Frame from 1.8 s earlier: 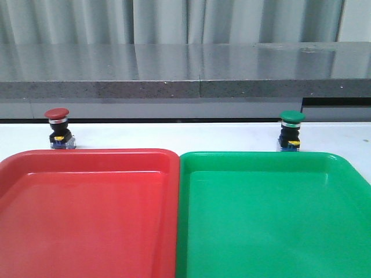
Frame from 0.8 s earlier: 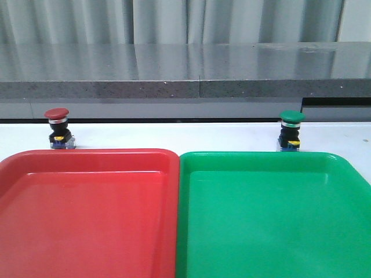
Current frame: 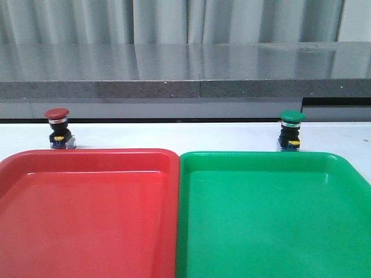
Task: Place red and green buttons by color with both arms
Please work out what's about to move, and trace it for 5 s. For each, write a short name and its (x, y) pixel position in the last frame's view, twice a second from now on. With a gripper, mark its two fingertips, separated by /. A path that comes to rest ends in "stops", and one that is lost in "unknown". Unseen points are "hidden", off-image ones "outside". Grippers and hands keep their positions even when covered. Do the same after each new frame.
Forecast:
red push button: (60, 129) (60, 129) (60, 129) (60, 129) (60, 129) (60, 129) (58, 129) (49, 76) (56, 123) (68, 137) (76, 154)
robot's left gripper: outside outside outside (25, 78)/(67, 73) (53, 119)/(90, 117) (58, 125)/(91, 123) (66, 124)/(83, 123) (52, 69)/(71, 66) (58, 113)/(78, 109) (73, 125)/(93, 121) (79, 152)/(99, 149)

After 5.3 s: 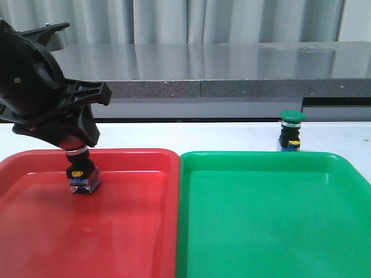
robot's left gripper: (90, 155)/(110, 153) (80, 157)/(120, 152) (37, 88)/(79, 79) outside outside stops

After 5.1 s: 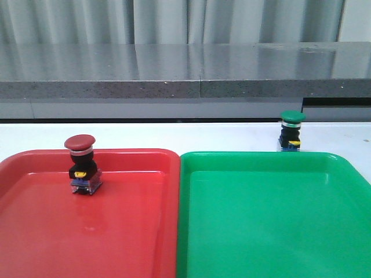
green push button: (290, 132) (290, 132) (290, 132) (290, 132) (290, 132) (290, 132) (290, 132) (290, 132) (290, 132) (291, 129) (290, 113)
robot's right gripper: outside outside outside outside outside outside (302, 51)/(344, 55) (278, 104)/(316, 107) (274, 126)/(311, 128) (281, 126)/(302, 128) (283, 82)/(305, 84)

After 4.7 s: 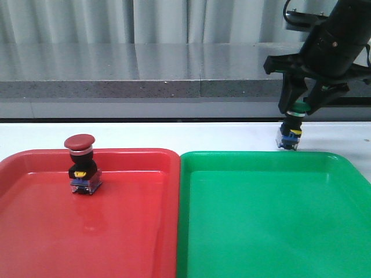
green push button: (292, 126) (289, 105) (286, 120) (283, 155) (281, 162) stops
robot's right gripper: (279, 118)/(300, 120) (279, 67)/(302, 69) (272, 118)/(297, 120) (267, 143)/(291, 144) (264, 150)/(291, 152) (257, 138)/(295, 141) (296, 27)/(339, 33) outside outside stops

